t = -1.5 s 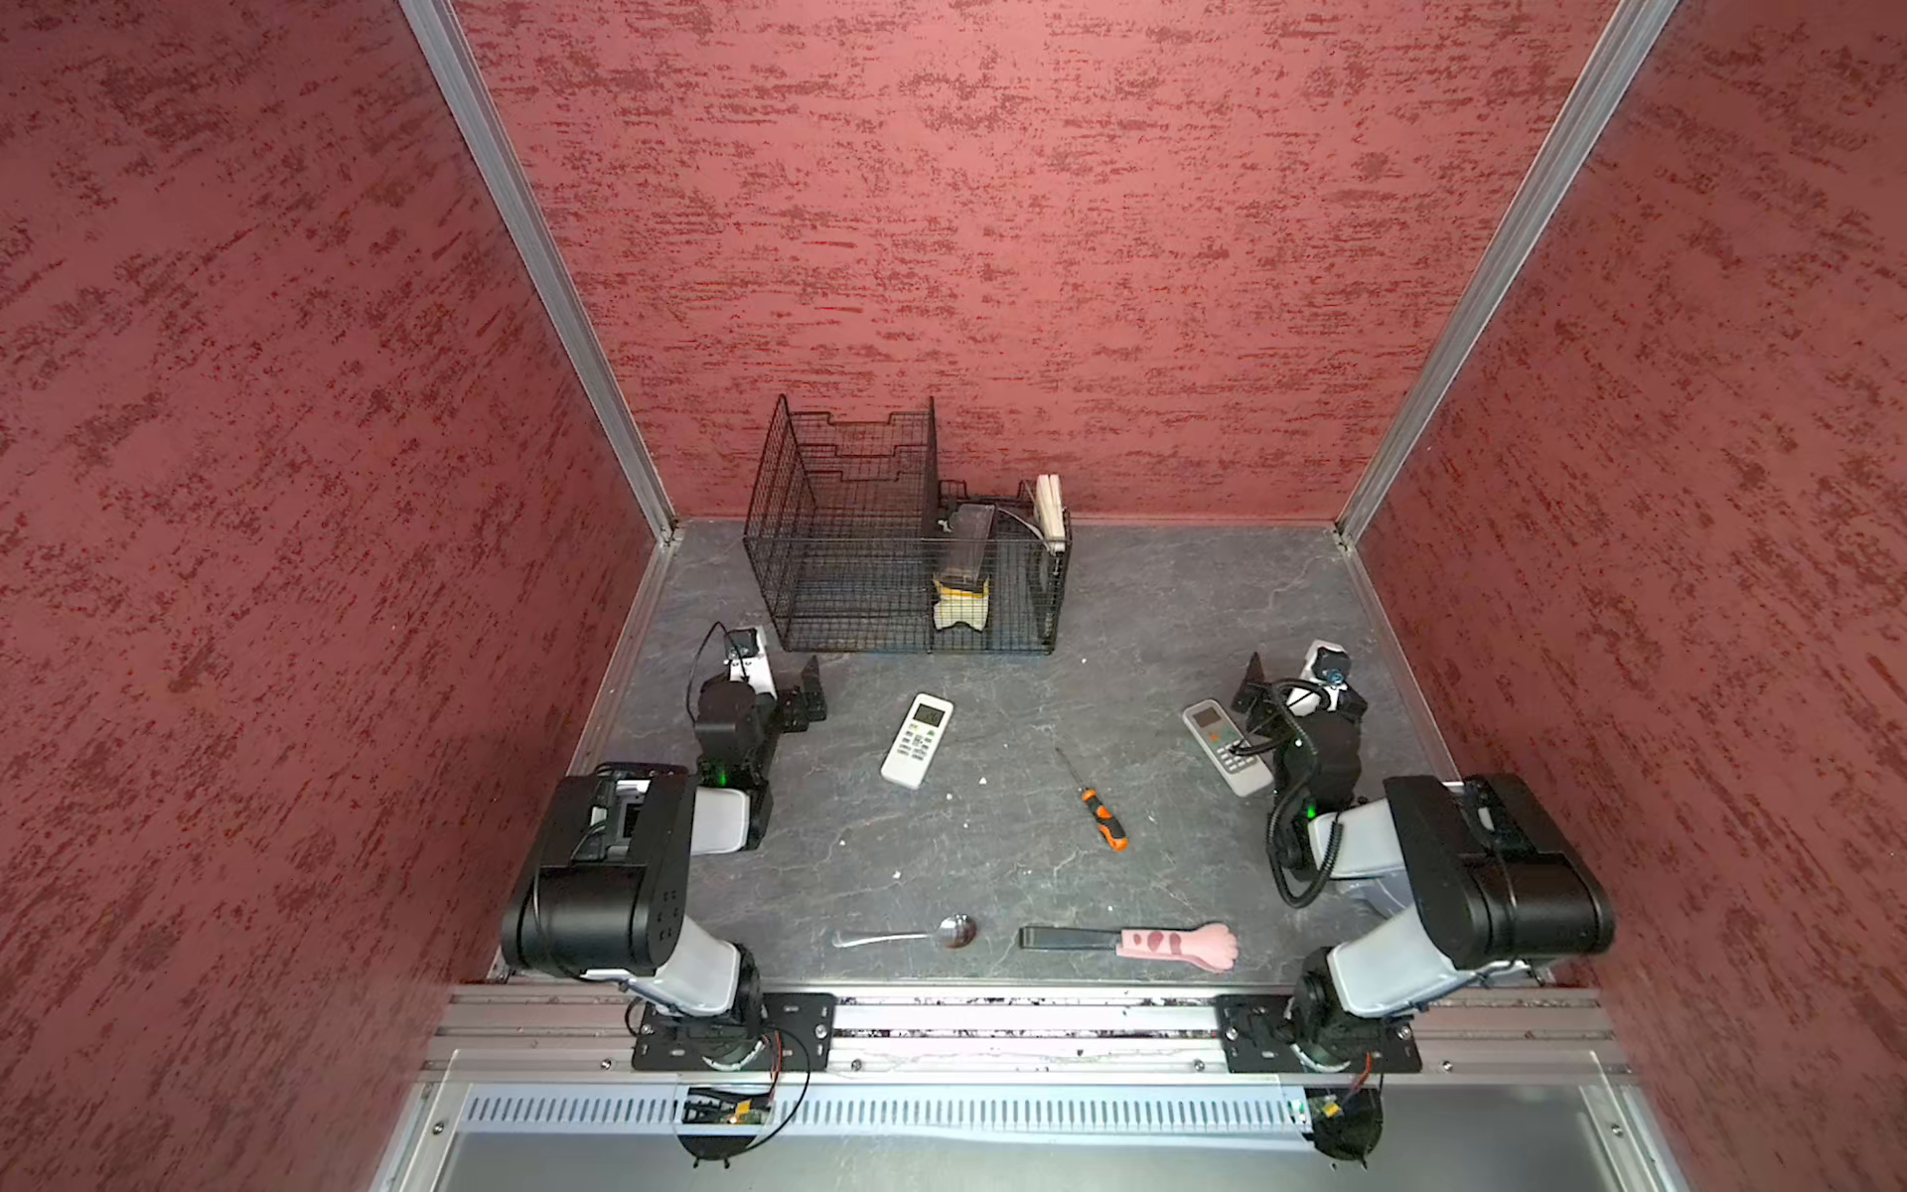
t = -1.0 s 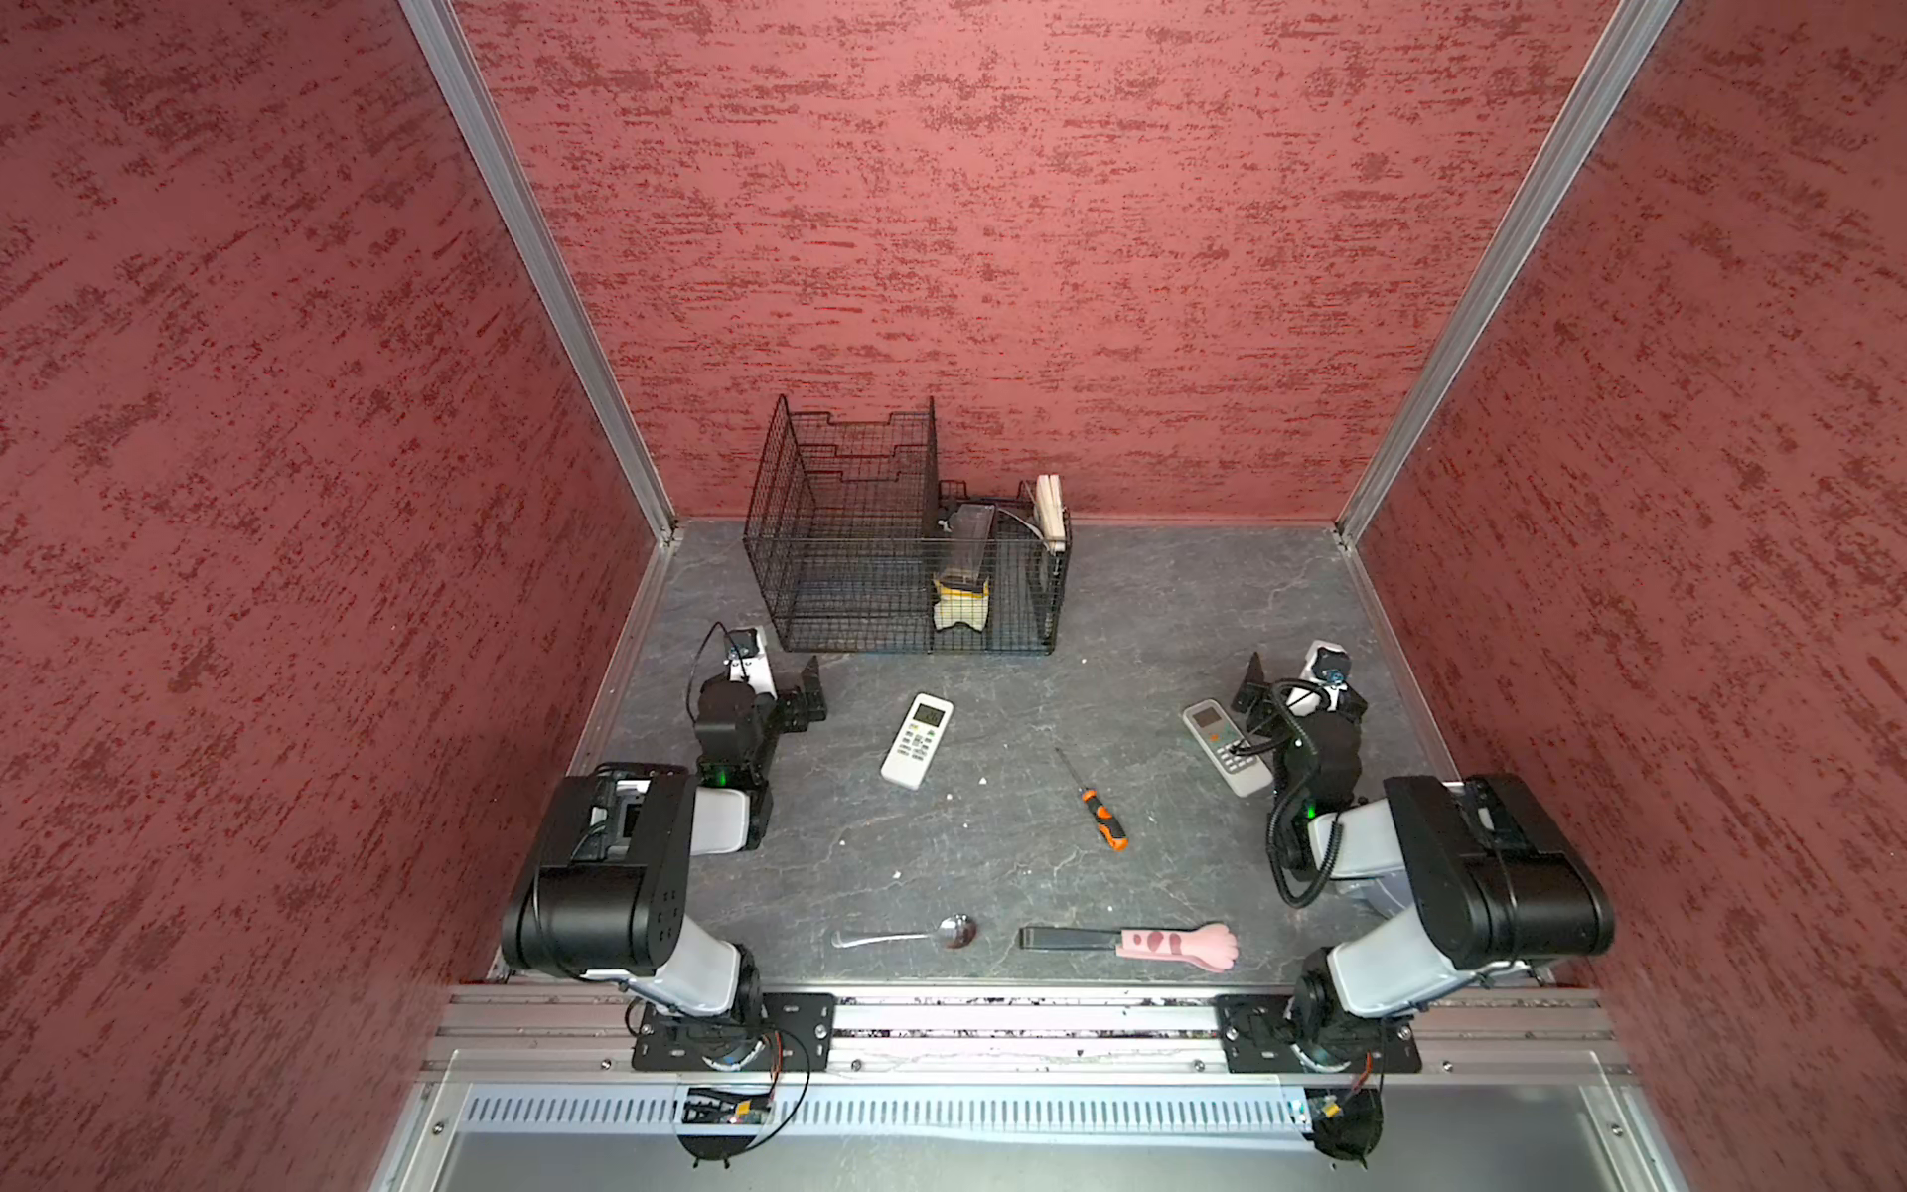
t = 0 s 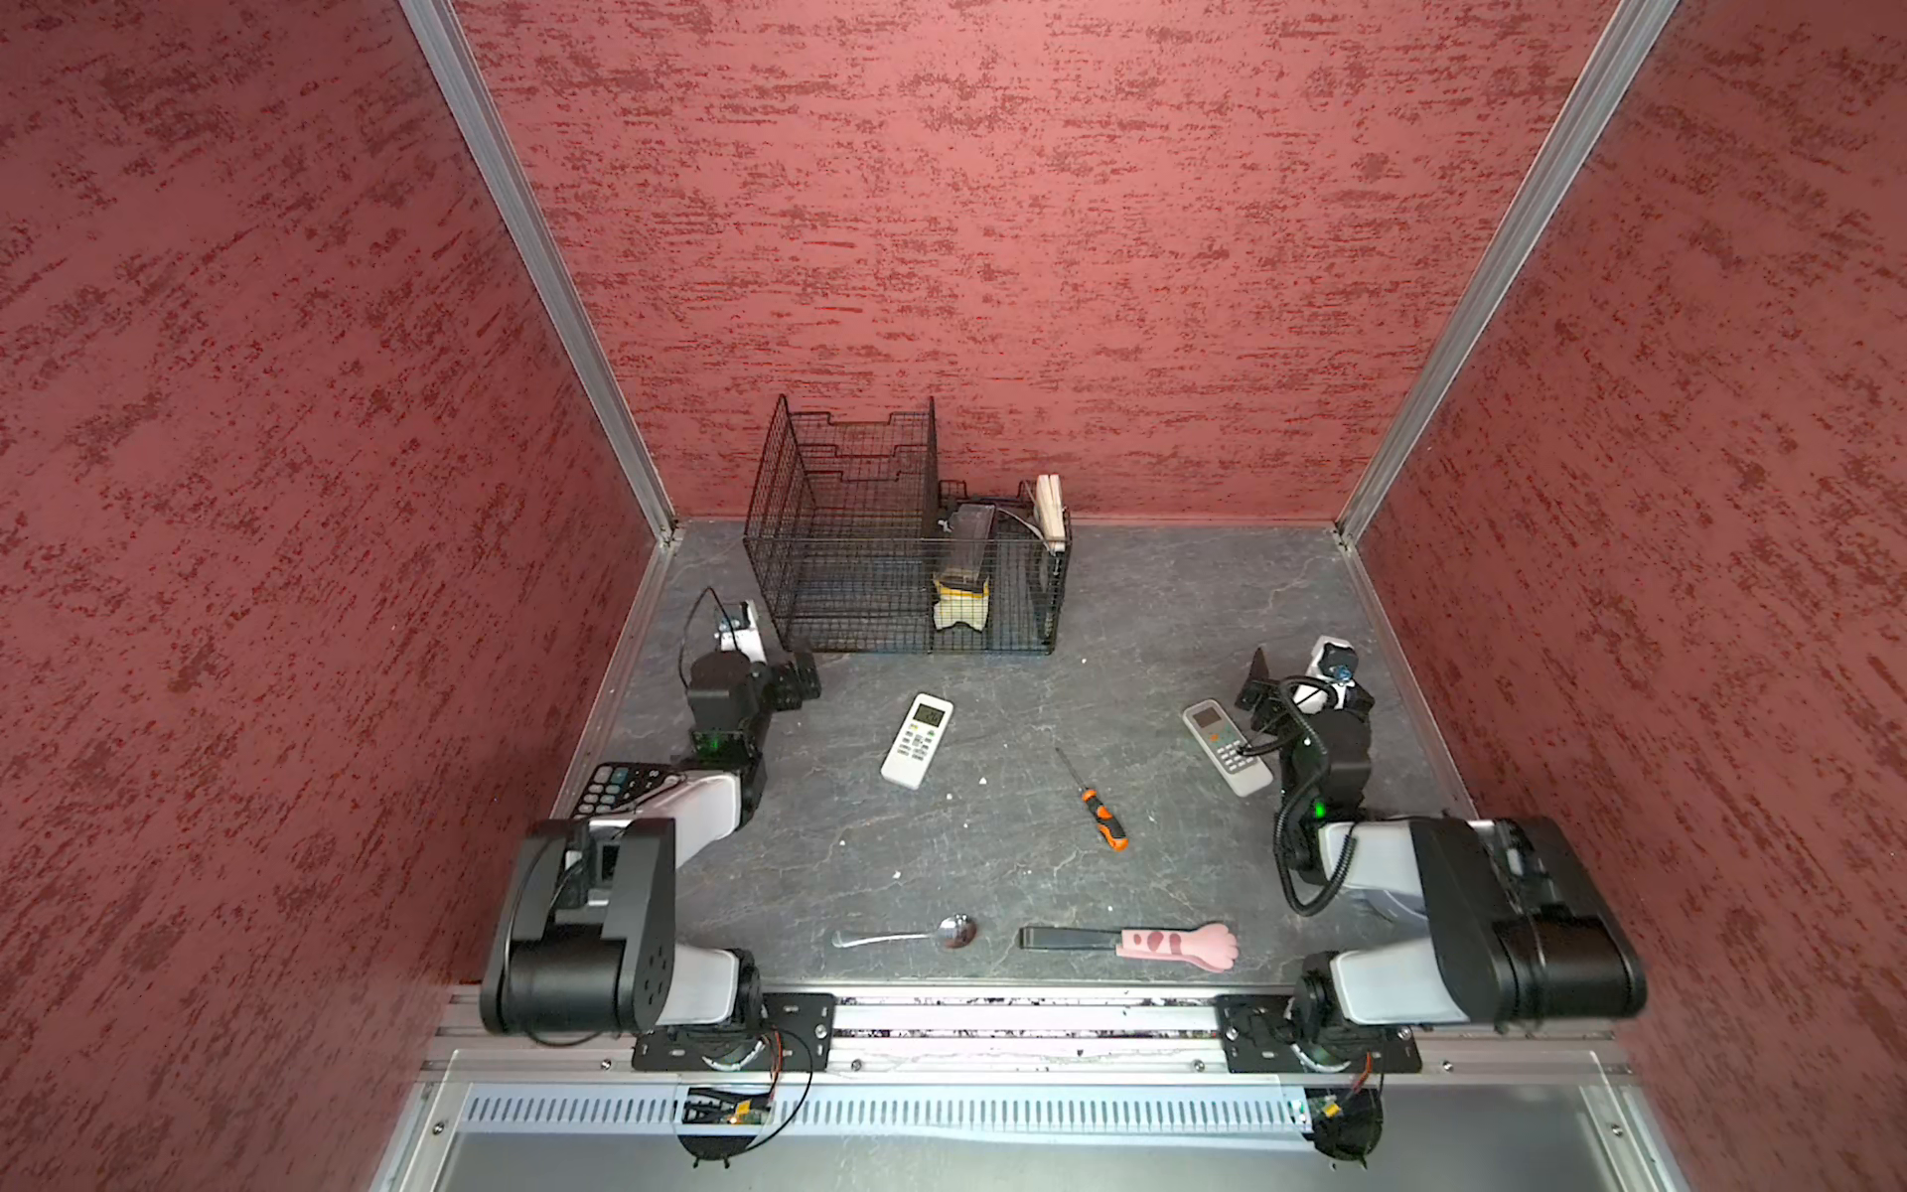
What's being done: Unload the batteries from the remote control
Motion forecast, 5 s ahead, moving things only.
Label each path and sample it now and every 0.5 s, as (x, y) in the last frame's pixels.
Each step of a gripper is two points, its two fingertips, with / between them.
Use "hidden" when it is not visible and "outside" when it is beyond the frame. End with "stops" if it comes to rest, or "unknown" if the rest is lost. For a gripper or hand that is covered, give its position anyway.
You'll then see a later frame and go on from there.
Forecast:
white remote control with coloured buttons: (1225, 748) (1225, 748) (1225, 748) (1225, 748) (1222, 748) (1216, 745) (1203, 738) (1196, 733) (1179, 727) (1137, 720) (1100, 718)
robot's left gripper: (731, 646)/(802, 638) (691, 662)/(760, 625) (716, 674)/(788, 643) (712, 683)/(784, 650) (713, 678)/(787, 646) (729, 671)/(803, 642) (778, 663)/(849, 639) (862, 680)/(933, 667) (945, 715)/(1008, 702) (1018, 708)/(1068, 696) (1056, 690)/(1088, 682)
robot's right gripper: (1263, 651)/(1339, 669) (1248, 614)/(1319, 638) (1213, 715)/(1287, 739) (1200, 750)/(1272, 769) (1204, 761)/(1277, 776) (1191, 758)/(1255, 771) (1177, 760)/(1231, 769) (1180, 751)/(1219, 757) (1160, 748)/(1199, 750) (1107, 759)/(1144, 753) (1084, 750)/(1119, 743)

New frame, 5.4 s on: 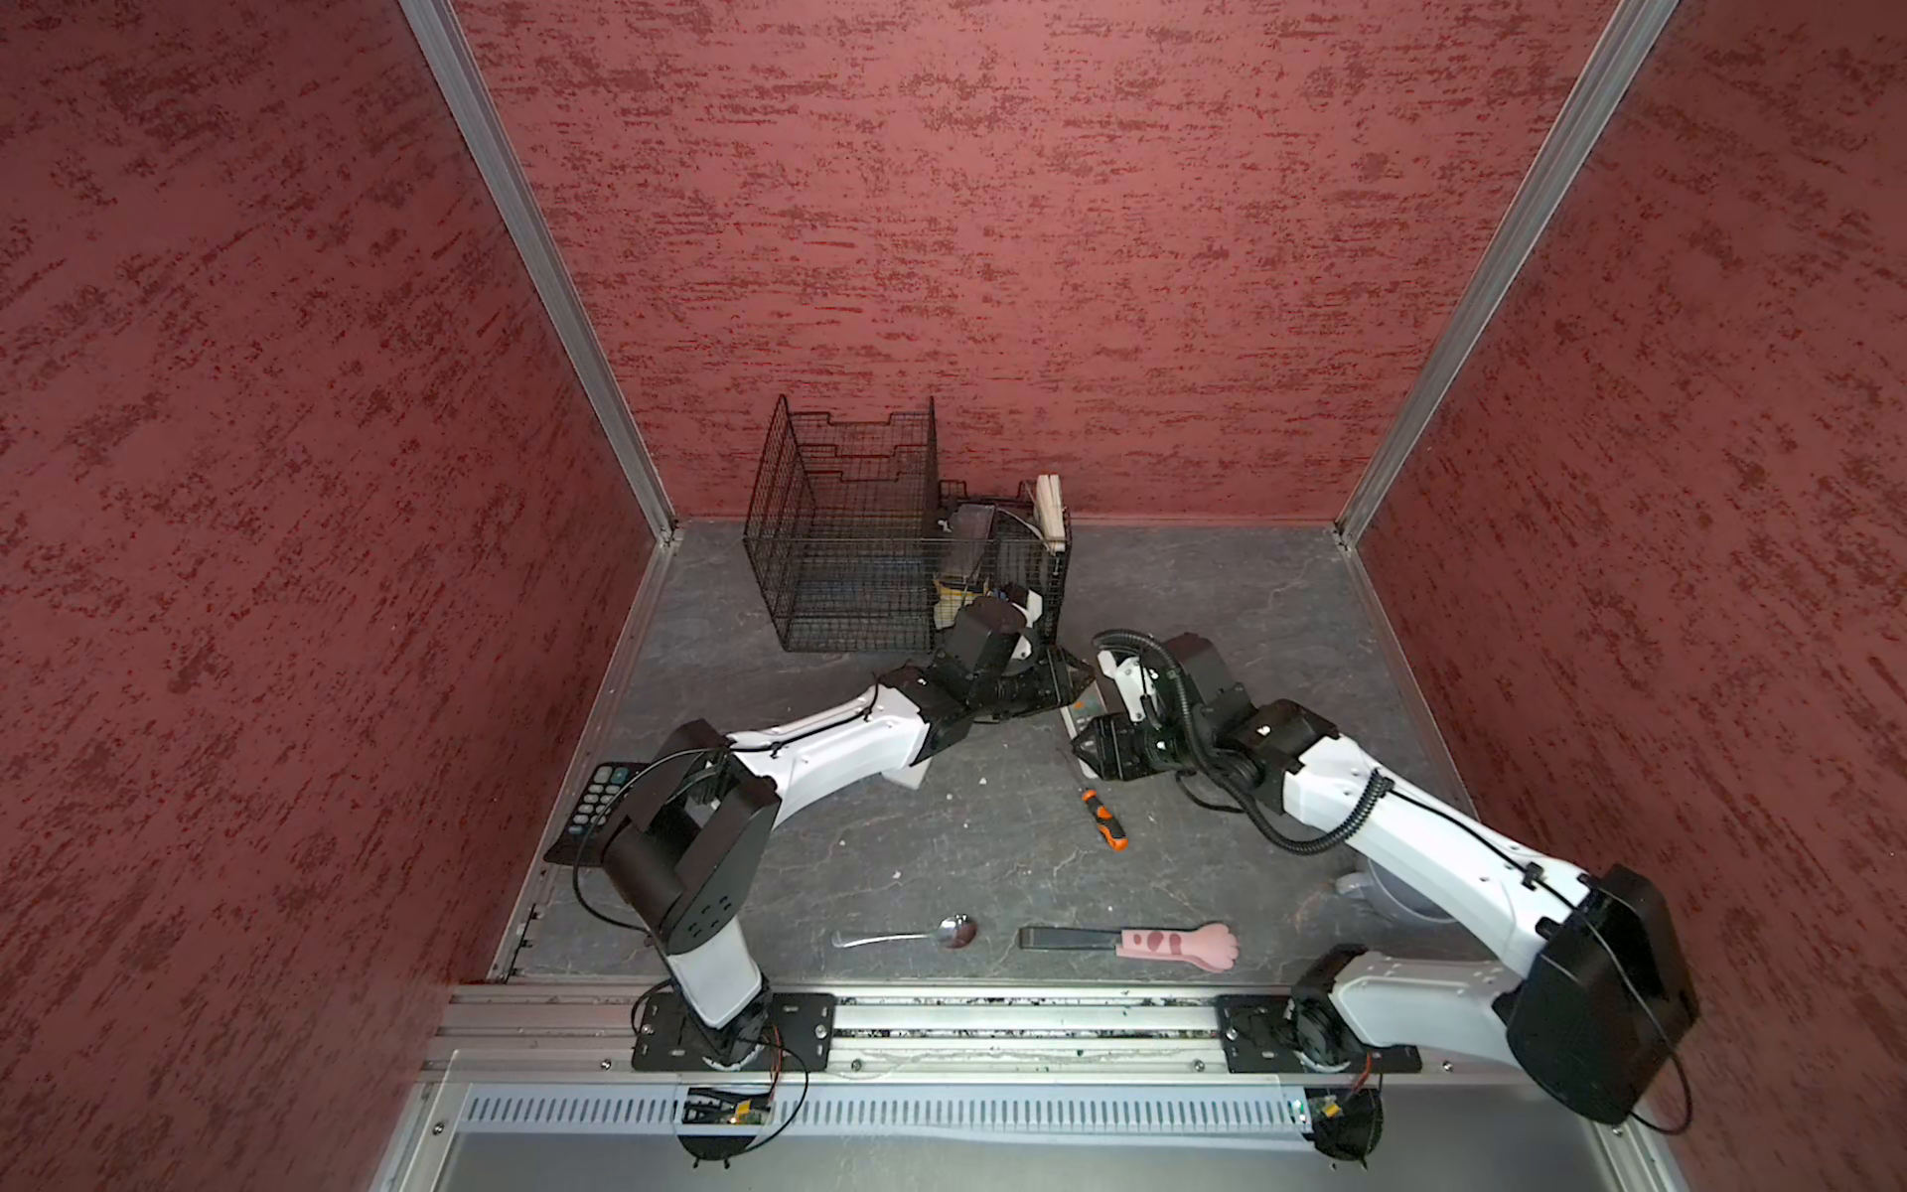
white remote control with coloured buttons: (1091, 718) (1085, 709) (1076, 703) (1055, 673) (1048, 651) (1055, 640) (1055, 641) (1057, 656) (1063, 654) (1063, 666) (1029, 691)
robot's left gripper: (1071, 680)/(1094, 673) (1079, 663)/(1087, 660) (1069, 657)/(1077, 654) (1033, 632)/(1039, 629) (1030, 598)/(1034, 595) (1043, 593)/(1046, 590) (1045, 585)/(1047, 583) (1037, 602)/(1048, 593) (1005, 607)/(1023, 592) (966, 620)/(994, 595) (965, 656)/(1000, 626)
robot's right gripper: (1073, 748)/(1108, 740) (1067, 735)/(1102, 729) (1063, 727)/(1101, 722) (1063, 692)/(1097, 691) (1061, 676)/(1080, 680) (1054, 659)/(1062, 660) (1054, 653)/(1056, 653) (1054, 674)/(1057, 674) (1065, 669)/(1071, 668) (1070, 689)/(1078, 686) (1031, 717)/(1040, 710)

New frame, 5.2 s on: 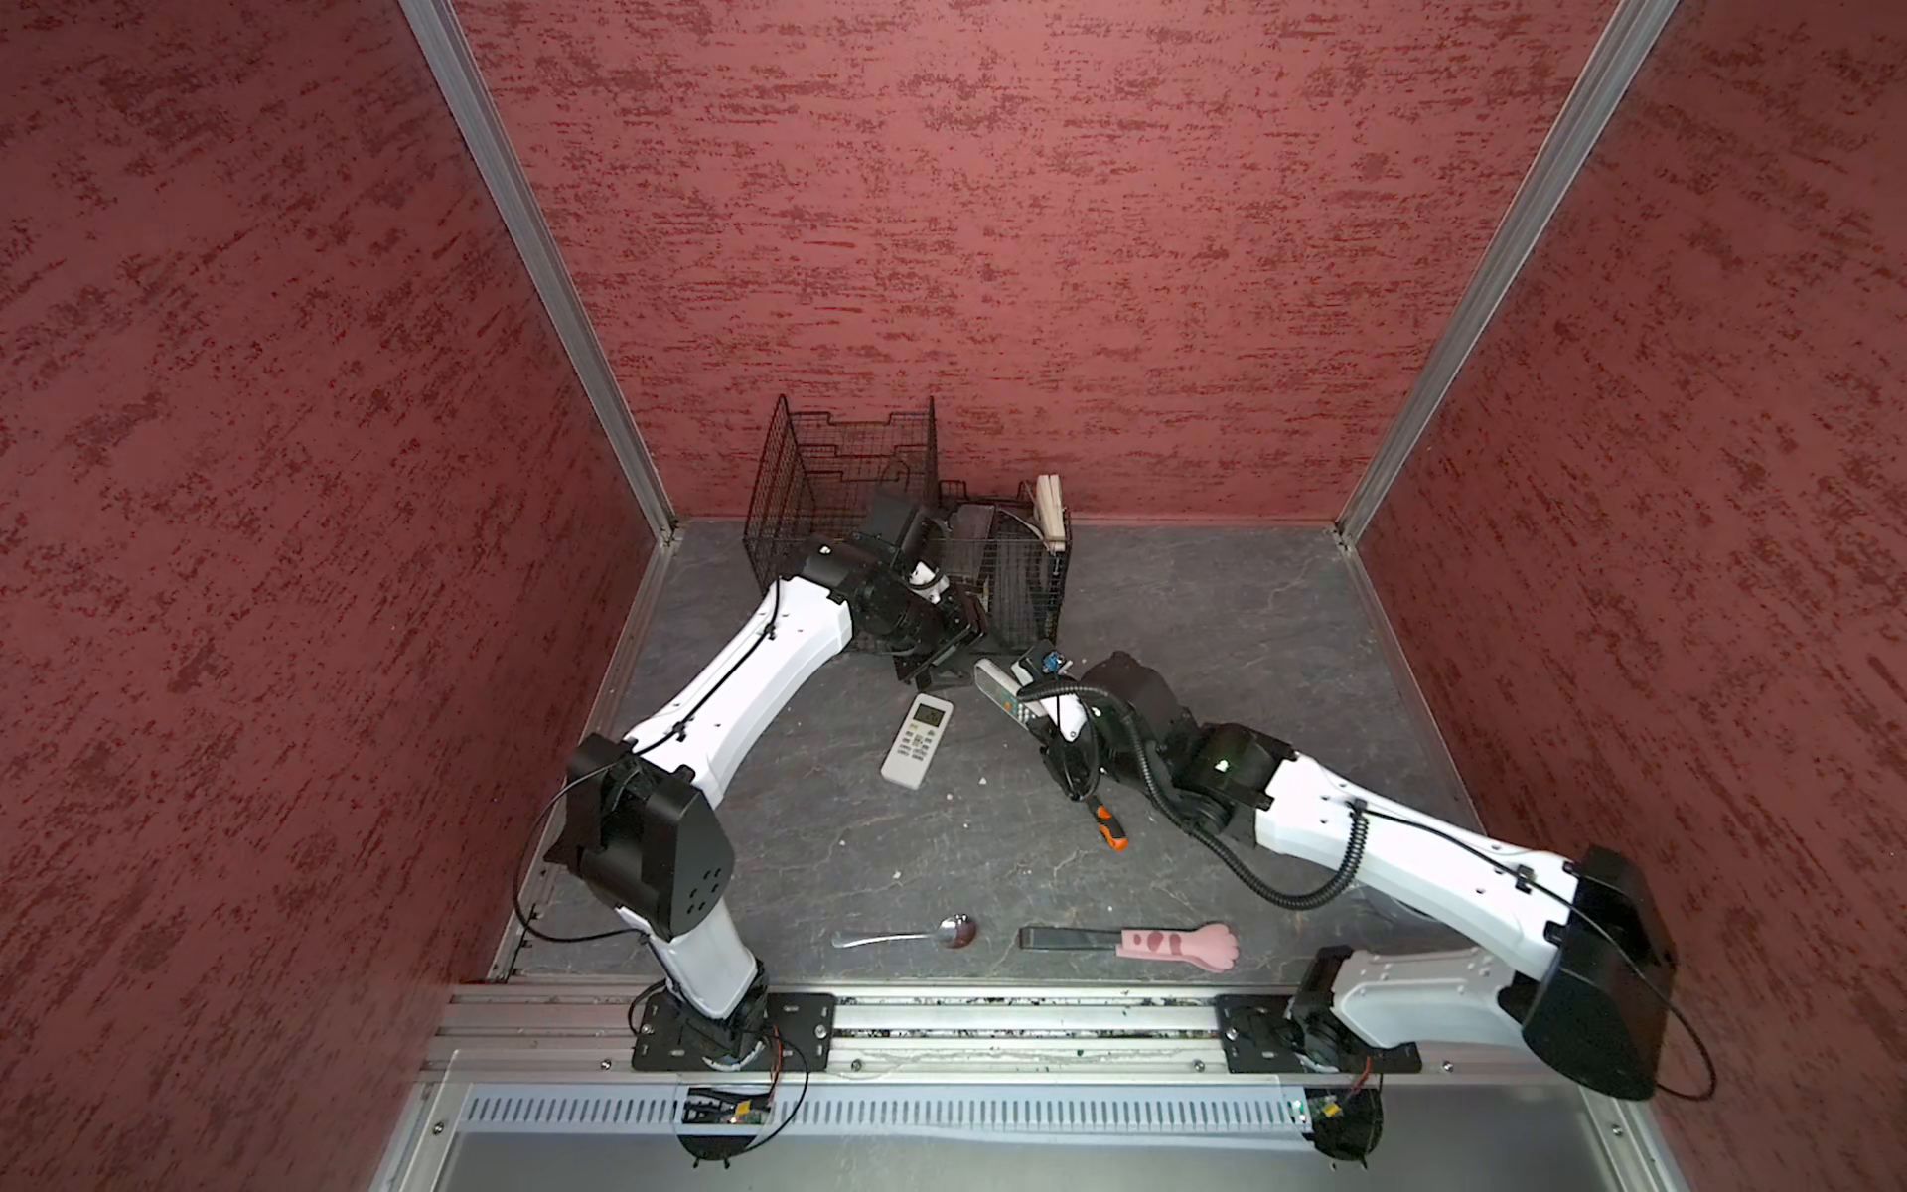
white remote control with coloured buttons: (1016, 700) (1003, 694) (995, 694) (995, 691) (1001, 684) (1006, 683) (978, 659) (968, 646) stops
robot's left gripper: (972, 678)/(1008, 651) (977, 696)/(1009, 676) (979, 698)/(999, 685) (981, 696)/(995, 684) (981, 662)/(987, 654) (994, 661)/(998, 655) (949, 630)/(950, 625) stops
robot's right gripper: (1031, 725)/(1039, 717) (1017, 721)/(1025, 713) (1009, 726)/(1017, 717) (1002, 729)/(1016, 715) (982, 722)/(1016, 692) (1040, 671)/(1079, 664) (1029, 666)/(1060, 676) (1014, 644)/(1041, 655) (1004, 638)/(1029, 649) (997, 642)/(1019, 652) (992, 649)/(1009, 659)

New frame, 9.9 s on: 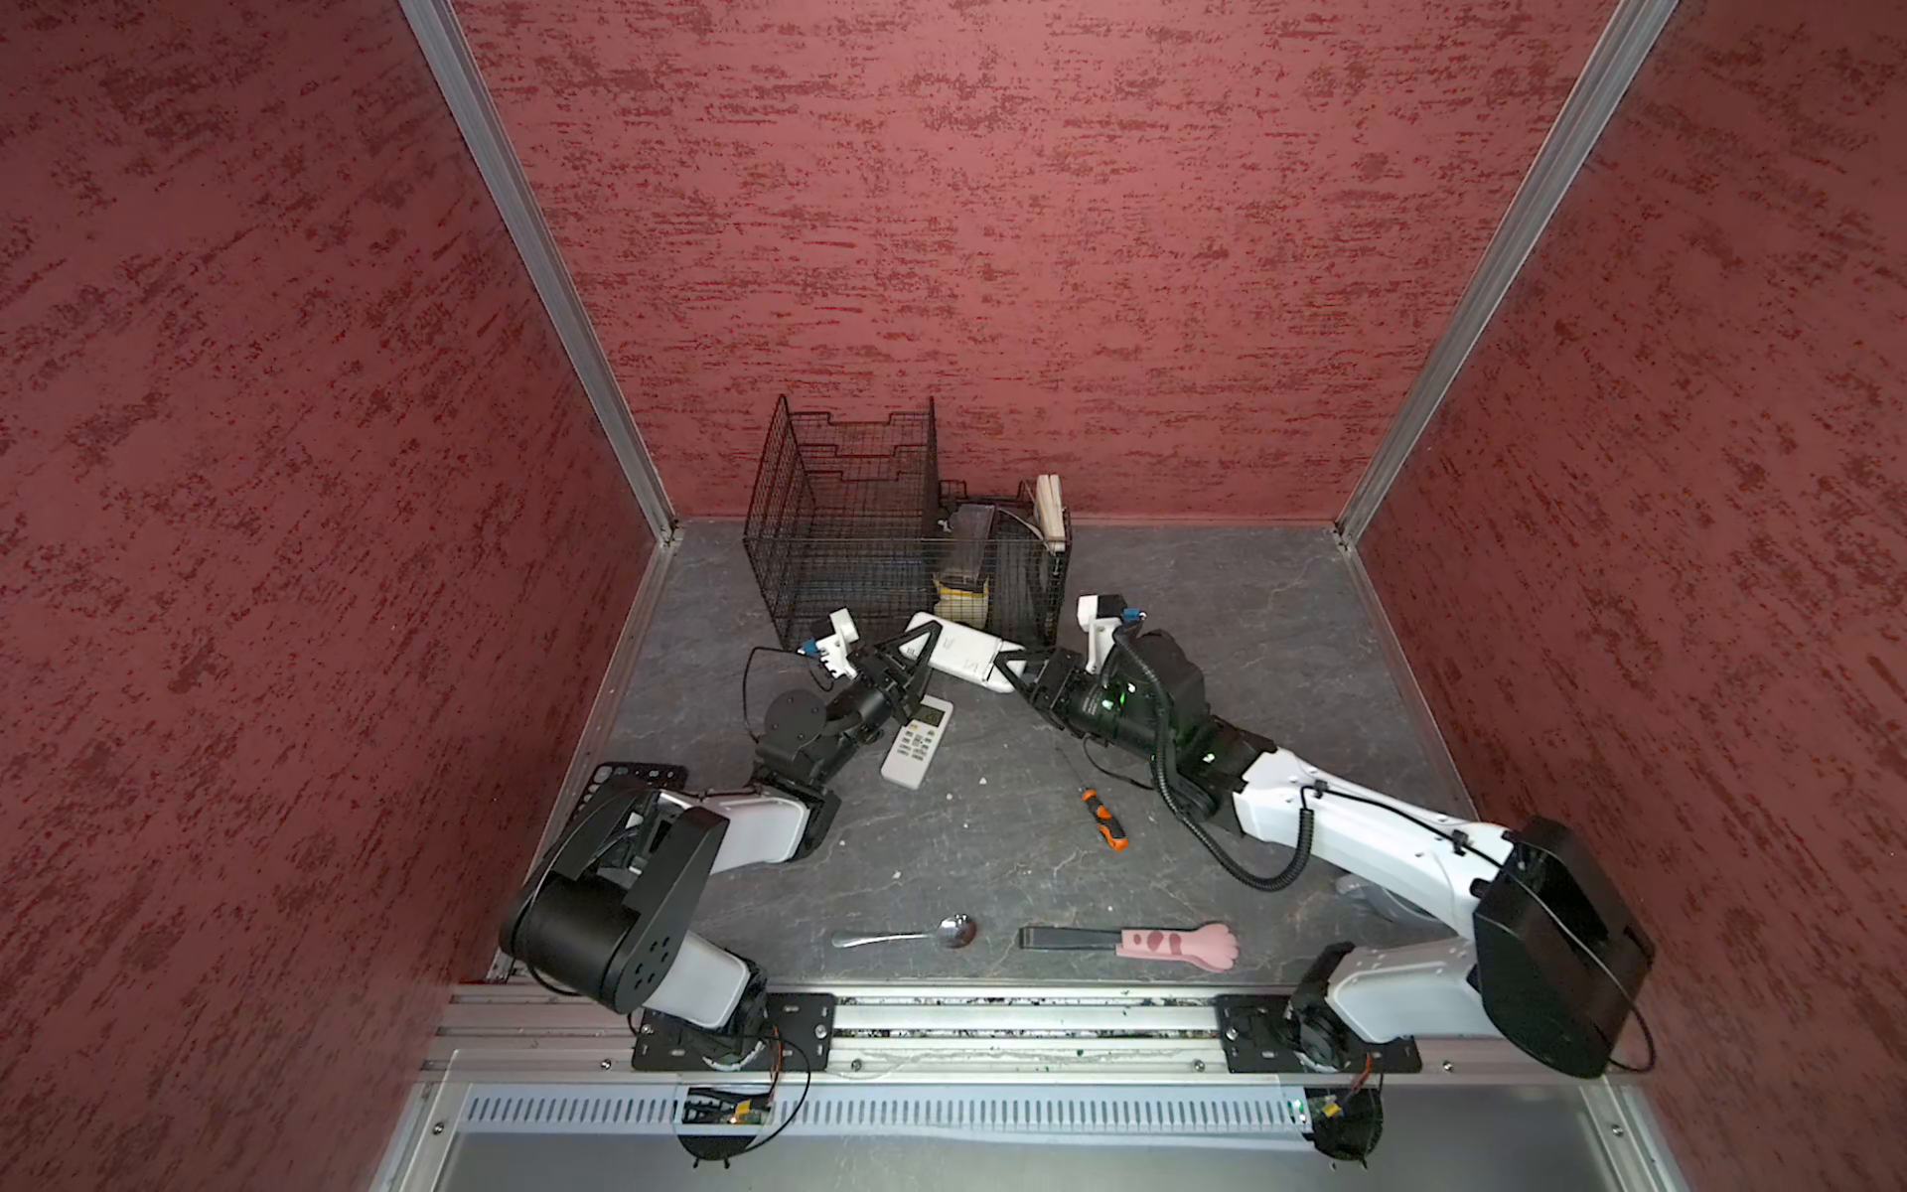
white remote control with coloured buttons: (965, 653) (962, 653) (962, 653) (962, 656) (962, 656) (962, 656) (968, 662) (971, 671) (991, 699) (987, 708) (979, 721)
robot's left gripper: (938, 630)/(936, 625) (937, 631)/(936, 626) (937, 632)/(936, 626) (938, 634)/(937, 628) (939, 635)/(938, 630) (940, 635)/(940, 630) (946, 641)/(946, 636) (948, 646)/(949, 641) (974, 673)/(976, 668) (969, 680)/(971, 675) (957, 694)/(961, 690)
robot's right gripper: (1000, 656)/(1011, 667) (1001, 660)/(1013, 672) (1006, 664)/(1017, 675) (1009, 667)/(1016, 674) (1011, 667)/(1016, 673) (1011, 669)/(1015, 674) (1014, 670)/(1016, 672) (1050, 645)/(1053, 648) (1179, 659)/(1184, 662) (1195, 682)/(1201, 683) (1191, 690)/(1197, 691)

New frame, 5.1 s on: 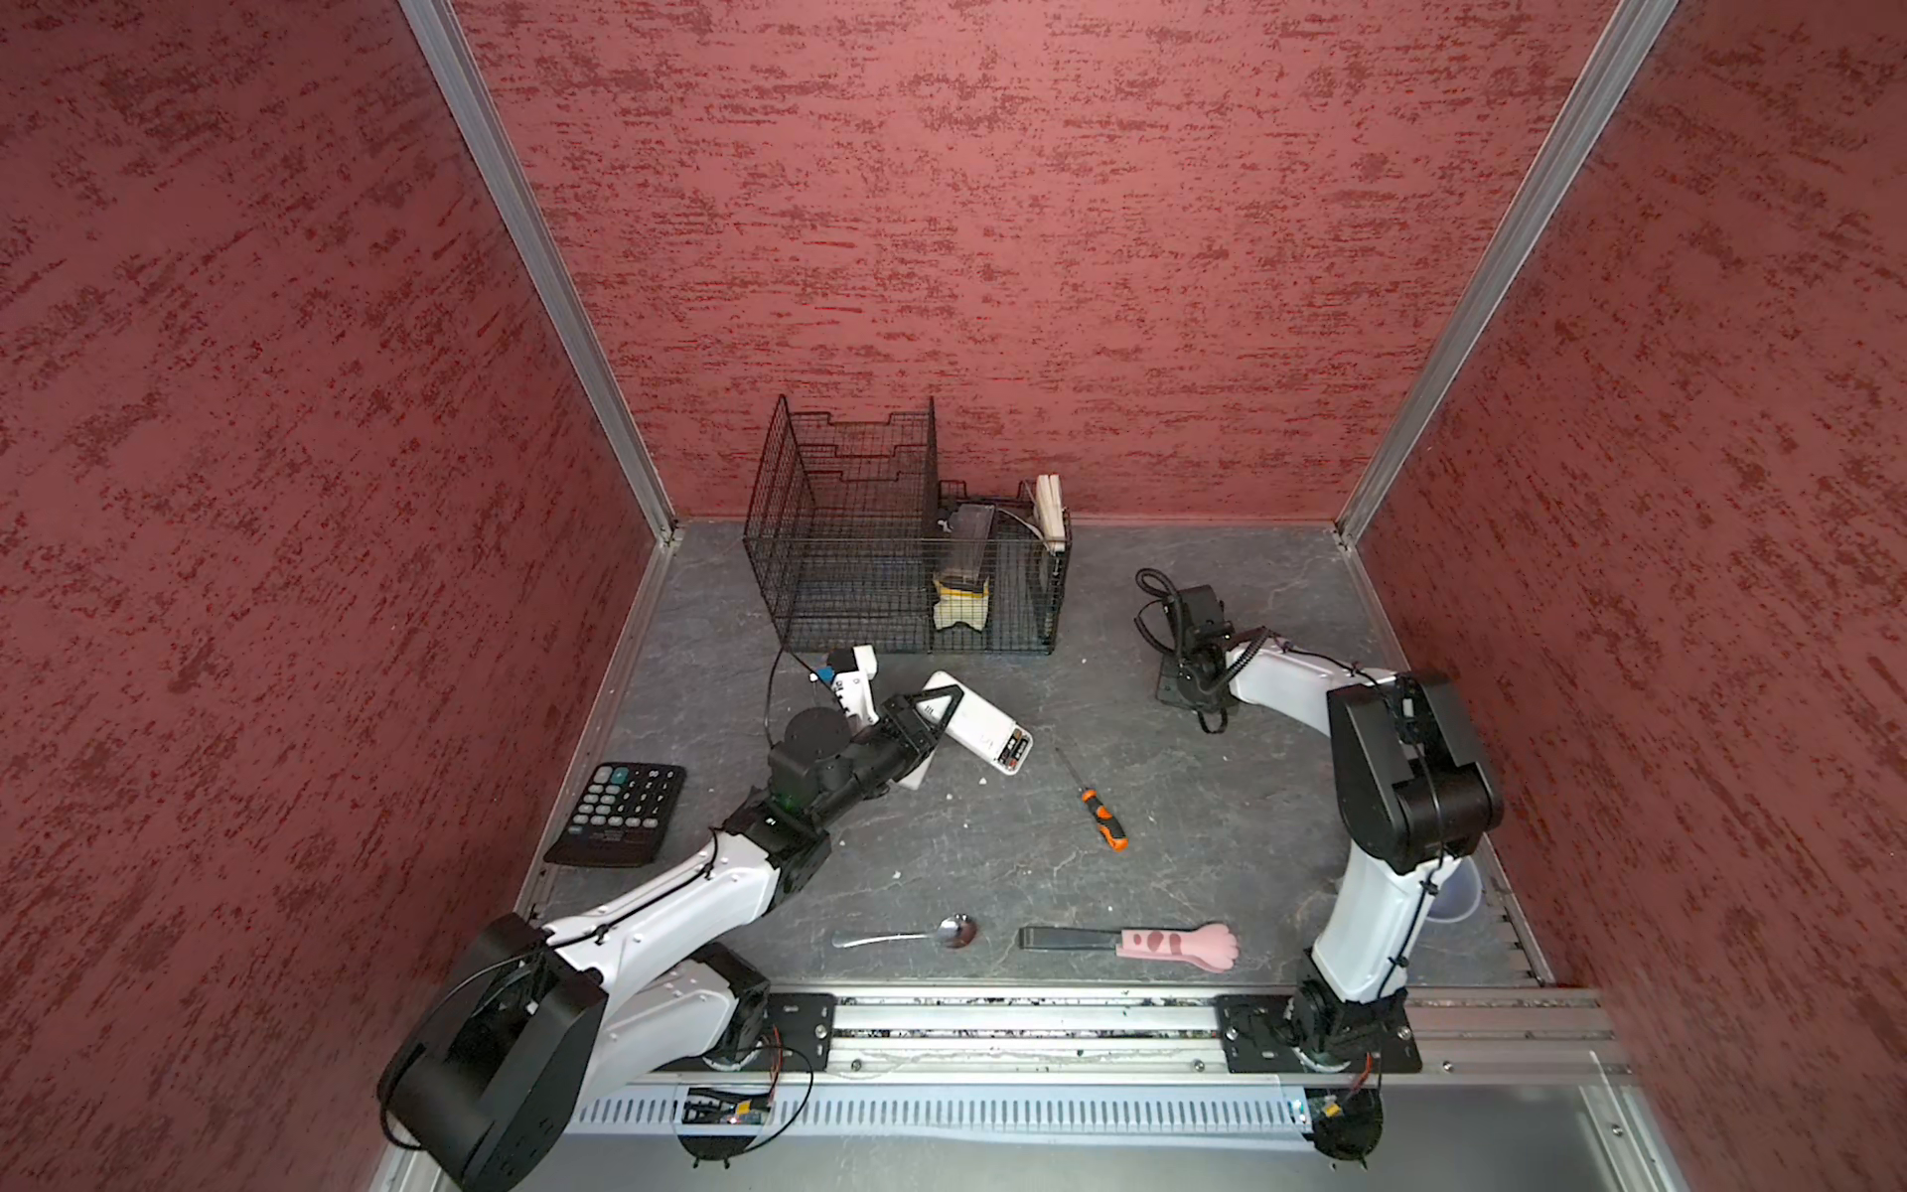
white remote control with coloured buttons: (977, 724) (968, 747) (968, 770) (984, 778) (1000, 793) (1014, 807) (1020, 818) (1019, 829) stops
robot's left gripper: (956, 696)/(960, 692) (949, 720)/(953, 715) (947, 738)/(952, 734) (965, 757)/(970, 752) (980, 778)/(986, 773) (998, 782)/(1004, 777) (1000, 796)/(1009, 789) (988, 812)/(1004, 797) (955, 837)/(972, 821) (939, 836)/(952, 823) (924, 760)/(932, 753)
robot's right gripper: (1188, 690)/(1198, 692) (1171, 679)/(1199, 686) (1100, 700)/(1133, 704) (1073, 710)/(1108, 712) (1074, 720)/(1109, 722) (1078, 723)/(1113, 726) (1083, 730)/(1118, 733) (1087, 731)/(1121, 734) (1086, 727)/(1119, 731) (1096, 754)/(1101, 754) (1070, 856)/(1072, 856)

